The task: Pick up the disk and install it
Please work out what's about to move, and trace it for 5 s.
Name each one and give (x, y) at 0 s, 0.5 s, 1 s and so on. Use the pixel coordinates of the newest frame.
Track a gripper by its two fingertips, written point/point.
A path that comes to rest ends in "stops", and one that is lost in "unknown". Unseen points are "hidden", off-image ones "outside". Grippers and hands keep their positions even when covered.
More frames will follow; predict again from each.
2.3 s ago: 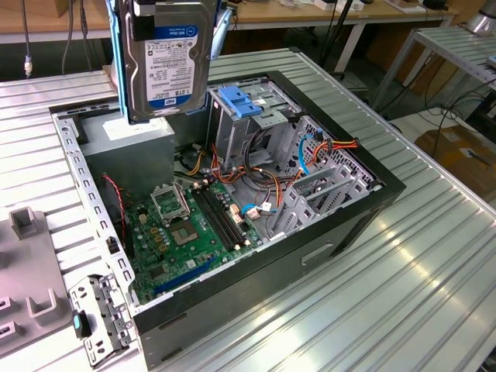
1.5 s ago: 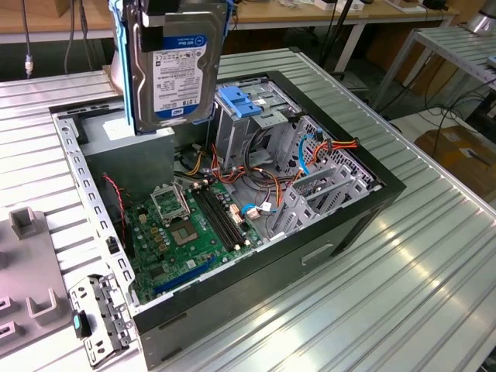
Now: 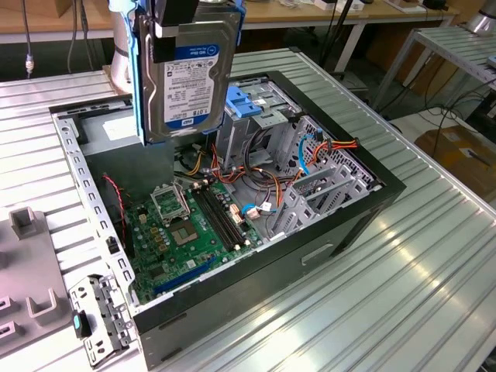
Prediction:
hard disk in blue caddy: (186, 73) (193, 75) (201, 75) (216, 74) (223, 73) (227, 72) (228, 72) (233, 71) (241, 70) (246, 69) (250, 69)
gripper: (154, 48)/(165, 62) (164, 49)/(175, 63) (173, 49)/(185, 63) (187, 48)/(200, 62) (199, 47)/(211, 60) (199, 47)/(212, 60) (200, 47)/(212, 60) (202, 47)/(215, 60) (213, 46)/(226, 58) (222, 45)/(235, 57) (224, 45)/(237, 58)

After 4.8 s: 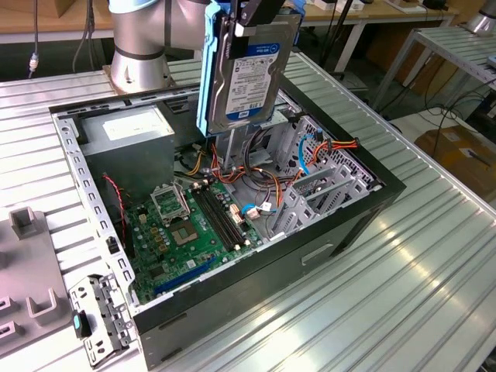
hard disk in blue caddy: (249, 68) (252, 72) (256, 76) (260, 79) (260, 79) (260, 80) (265, 84) (275, 95) (291, 102) (306, 99) (316, 98)
gripper: (224, 45)/(237, 57) (226, 47)/(239, 60) (231, 52)/(245, 65) (235, 56)/(249, 69) (235, 56)/(249, 69) (235, 56)/(249, 70) (241, 62)/(255, 76) (252, 74)/(267, 88) (264, 80)/(280, 95) (288, 77)/(304, 91) (301, 75)/(317, 88)

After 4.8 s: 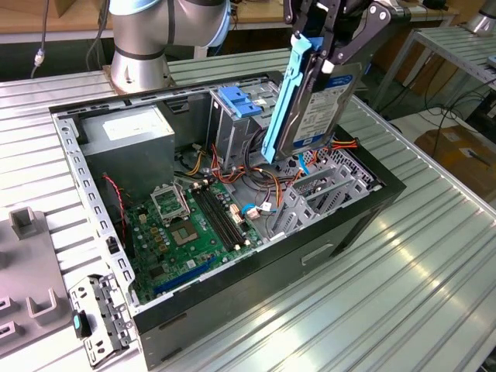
hard disk in blue caddy: (315, 98) (316, 98) (317, 98) (319, 98) (322, 101) (327, 107) (333, 115) (339, 123) (340, 126) stops
gripper: (299, 75)/(315, 89) (302, 74)/(318, 88) (302, 74)/(318, 88) (302, 75)/(318, 88) (306, 76)/(322, 89) (313, 84)/(329, 98) (324, 93)/(340, 106) (333, 100)/(348, 113) stops

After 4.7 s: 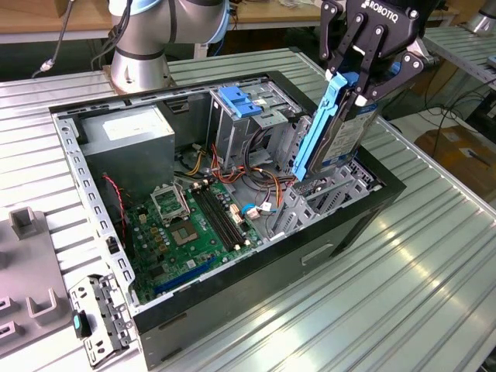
hard disk in blue caddy: (340, 126) (340, 128) (339, 131) (339, 134) (338, 137) (337, 140) stops
gripper: (332, 103)/(348, 116) (332, 103)/(348, 116) (331, 107)/(346, 121) (330, 113)/(345, 126) (332, 116)/(346, 129) (331, 120)/(345, 133) (330, 122)/(344, 135) stops

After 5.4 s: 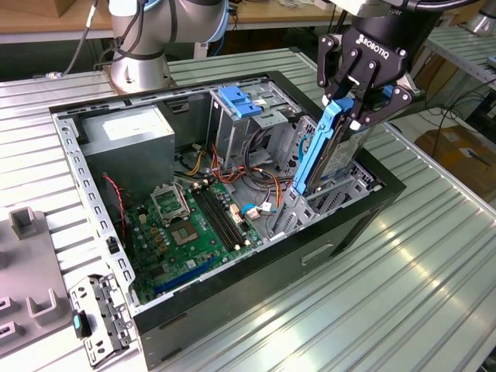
hard disk in blue caddy: (336, 143) (336, 143) (337, 143) (337, 142) (338, 142) (338, 143) (337, 144) (335, 149) (332, 157) (325, 171) (319, 184)
gripper: (328, 125)/(343, 137) (329, 125)/(343, 137) (330, 123)/(344, 136) (331, 121)/(345, 134) (331, 123)/(346, 135) (331, 123)/(345, 136) (330, 124)/(344, 137) (330, 124)/(344, 137) (328, 125)/(345, 140) (325, 129)/(346, 149) (323, 137)/(343, 156)

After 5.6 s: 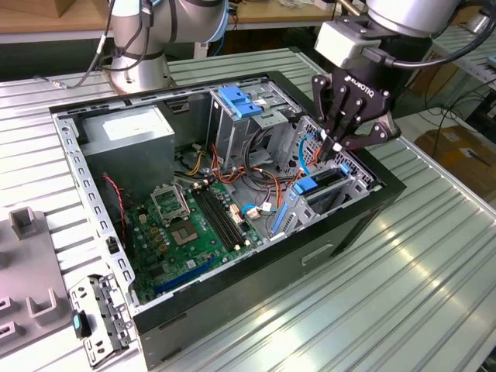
gripper: (327, 154)/(329, 156) (326, 160)/(326, 160) (323, 166)/(323, 166) (322, 168)/(322, 168) (322, 168)/(322, 169) (323, 168)/(323, 168) (329, 166)/(329, 166) (335, 162)/(335, 163) (338, 159)/(338, 160) (348, 151)/(348, 152) (351, 149)/(351, 149)

